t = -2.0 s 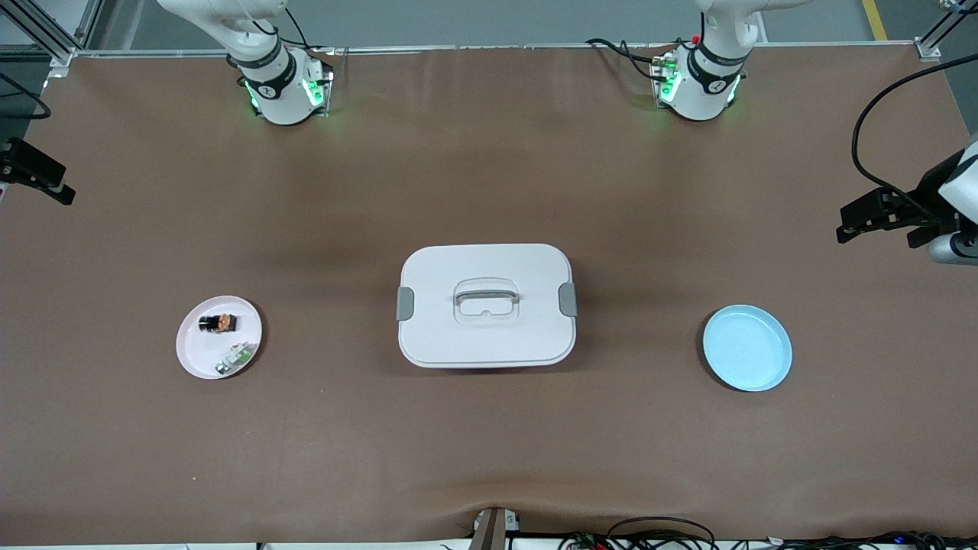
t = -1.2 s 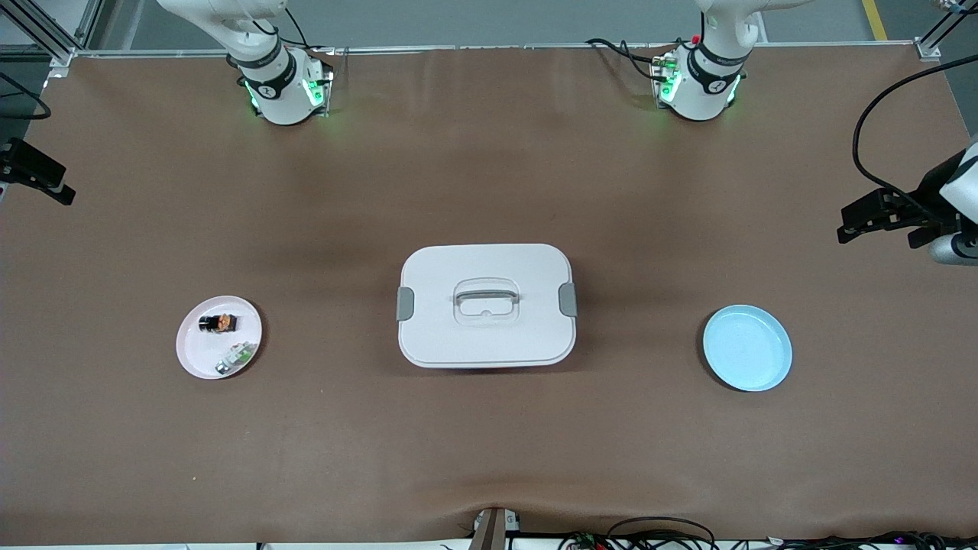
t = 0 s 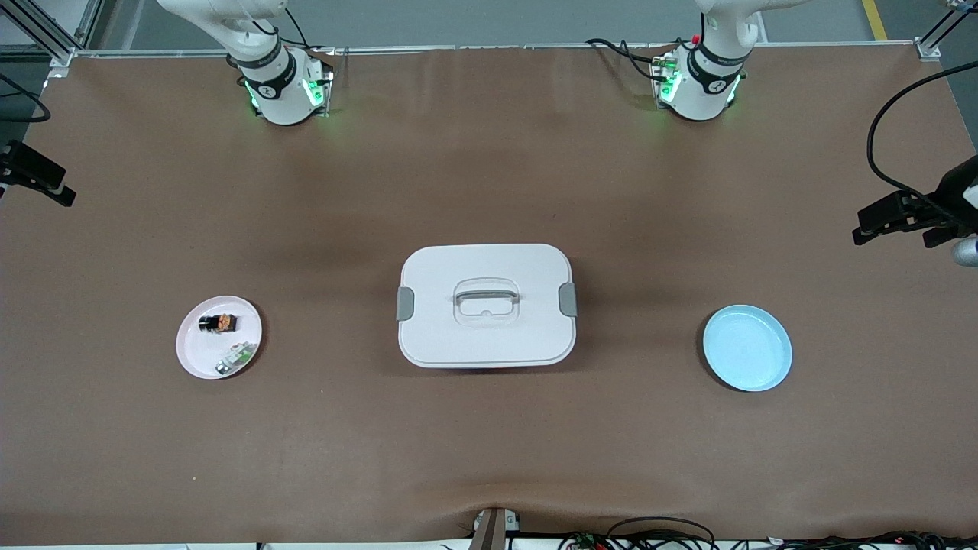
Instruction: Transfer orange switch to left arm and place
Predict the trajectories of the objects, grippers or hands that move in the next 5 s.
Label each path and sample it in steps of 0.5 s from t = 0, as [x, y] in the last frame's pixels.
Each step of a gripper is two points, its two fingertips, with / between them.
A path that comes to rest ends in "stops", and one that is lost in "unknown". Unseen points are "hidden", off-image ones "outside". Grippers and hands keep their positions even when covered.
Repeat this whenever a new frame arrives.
robot's right gripper: [3, 197]/[70, 201] [3, 198]/[69, 202] [18, 224]/[81, 228] [27, 263]/[85, 270] [63, 275]/[116, 281] [119, 293]/[165, 298] [153, 300]/[196, 304] [171, 314]/[212, 317] [187, 322]/[227, 324] [196, 327]/[235, 328] [199, 327]/[237, 327]

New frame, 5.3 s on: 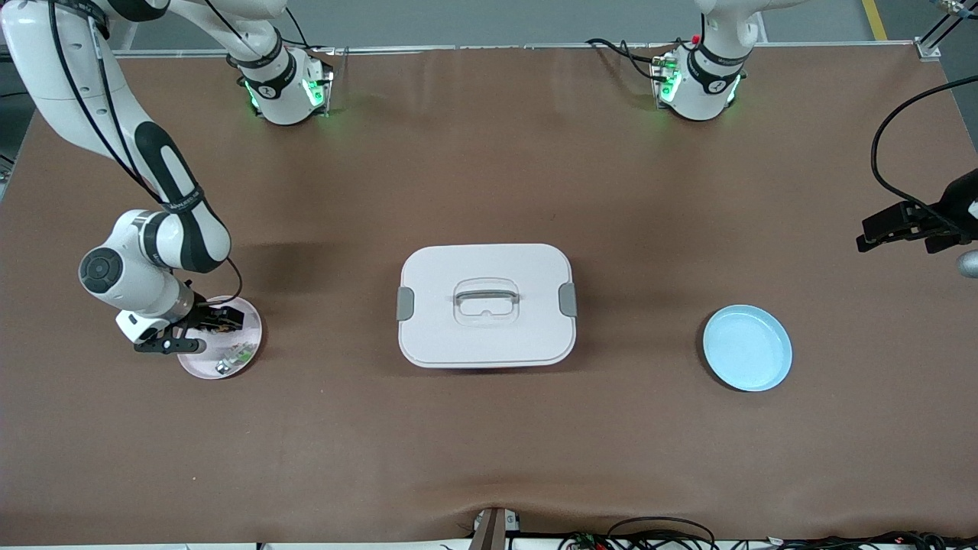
orange and black switch: [217, 324] [217, 322] [216, 316] [214, 304] [222, 296] [247, 308] [288, 308] [335, 305] [364, 304] stops
robot's left gripper: [862, 246]/[925, 247] [862, 246]/[925, 247] [862, 246]/[924, 247] [862, 247]/[925, 248] [870, 250]/[932, 249] [868, 250]/[931, 250] [849, 249]/[906, 252] [799, 244]/[845, 255] [677, 233]/[720, 238] [534, 246]/[578, 247] [439, 261]/[482, 258]
robot's right gripper: [198, 325]/[236, 325] [200, 326]/[234, 325] [201, 317]/[230, 316] [204, 297]/[229, 301] [215, 285]/[236, 302] [253, 287]/[262, 318] [297, 284]/[304, 320] [342, 281]/[348, 319] [373, 278]/[378, 316] stops

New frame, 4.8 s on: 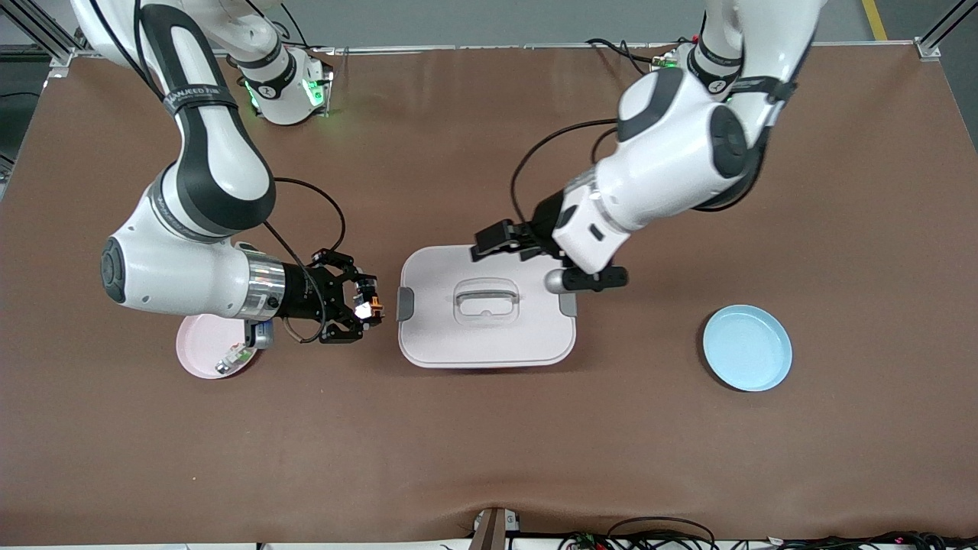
orange and black switch: [368, 306] [372, 304] [384, 299] [402, 291] [412, 286] [416, 284] [417, 284] [417, 284] [417, 283] [440, 272] [509, 247]
robot's left gripper: [474, 255]/[518, 255] [421, 271]/[462, 265] [394, 264]/[434, 261] [391, 266]/[431, 264] [394, 276]/[433, 272] [395, 278]/[428, 275] [402, 279]/[416, 278] [401, 279]/[416, 278] [399, 279]/[414, 278] [400, 274]/[415, 273] [454, 244]/[472, 245]
robot's right gripper: [374, 282]/[378, 320] [376, 280]/[381, 318] [388, 274]/[394, 311] [406, 263]/[413, 300] [416, 257]/[423, 294] [419, 255]/[427, 292] [420, 254]/[428, 291] [420, 254]/[428, 292] [407, 252]/[419, 300] [321, 267]/[350, 303] [232, 289]/[274, 311]

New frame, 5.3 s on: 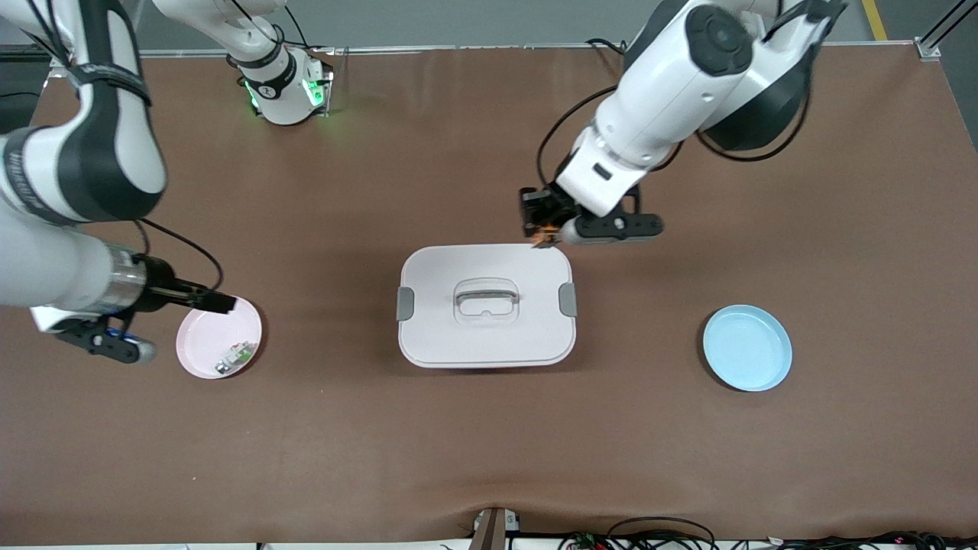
orange and black switch: [546, 234] [668, 229] [804, 255] [819, 279] [832, 304] [803, 327] [773, 327] [758, 331] [750, 339] stops
robot's left gripper: [526, 232]/[545, 231] [652, 225]/[672, 221] [781, 255]/[798, 245] [859, 278]/[866, 261] [842, 320]/[841, 301] [808, 347]/[805, 329] [773, 341]/[770, 325] [759, 342]/[758, 327] [752, 352]/[750, 338] stops
robot's right gripper: [184, 287]/[231, 303] [90, 293]/[144, 295] [35, 280]/[96, 277] outside/[53, 270] outside/[36, 252] outside/[47, 242] [3, 239]/[69, 234] [22, 238]/[88, 230] stops

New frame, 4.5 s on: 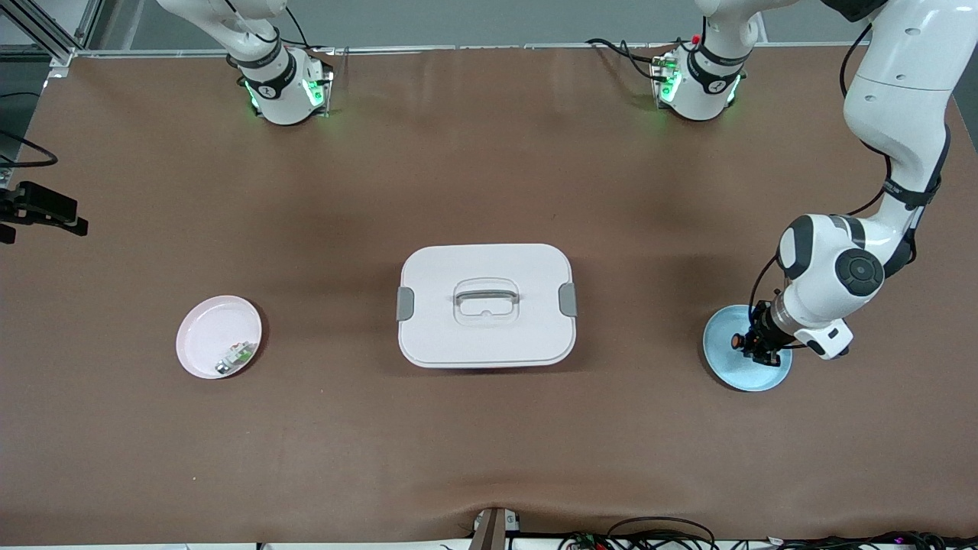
robot's left gripper: [749, 355]/[748, 341] [751, 357]/[751, 342] [760, 375]/[757, 337] [781, 388]/[776, 347] [820, 374]/[820, 327] [850, 357]/[859, 308] [868, 323]/[888, 282] [860, 287]/[904, 265] [799, 279]/[853, 269] [832, 275]/[891, 270] [888, 270]/[952, 262]
robot's right gripper: [16, 236]/[83, 229] [17, 236]/[83, 229] outside/[66, 228] outside/[60, 227] outside/[62, 228] [1, 228]/[66, 229] outside/[58, 228] outside/[56, 226] outside/[54, 225] outside/[51, 223] outside/[57, 212]

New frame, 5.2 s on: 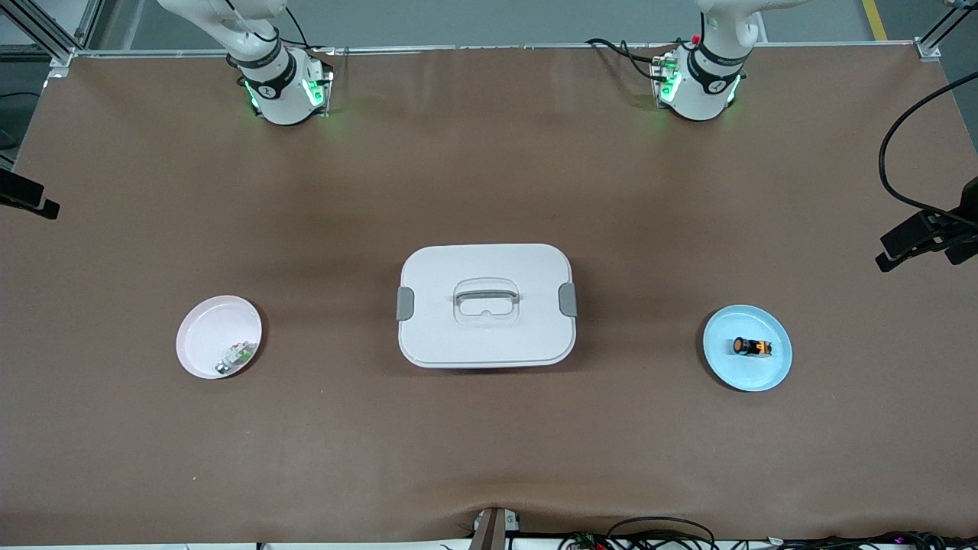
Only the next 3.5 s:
robot's left gripper: [883, 266]/[947, 259] [877, 265]/[942, 260] [879, 266]/[943, 259] [886, 258]/[951, 251] [871, 224]/[937, 219] [867, 209]/[932, 205] [864, 218]/[928, 213] [864, 218]/[928, 213]

